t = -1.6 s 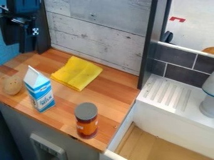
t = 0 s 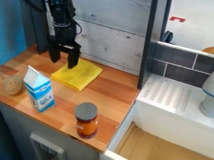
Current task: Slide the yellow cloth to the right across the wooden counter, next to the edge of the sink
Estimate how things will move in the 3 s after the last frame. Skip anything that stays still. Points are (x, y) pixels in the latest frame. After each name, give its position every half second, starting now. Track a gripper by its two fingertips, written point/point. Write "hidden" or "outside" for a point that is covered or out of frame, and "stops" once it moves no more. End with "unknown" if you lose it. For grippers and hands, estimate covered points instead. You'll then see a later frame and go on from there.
yellow cloth: (77, 73) (77, 73) (77, 75) (88, 80) (104, 87) (110, 91) (110, 91)
black robot gripper: (56, 61)/(72, 68) (58, 67)/(74, 73) (62, 73)/(77, 79) (72, 78)/(88, 85) (88, 85)/(104, 92) (88, 77)/(106, 83) (80, 57)/(98, 63)

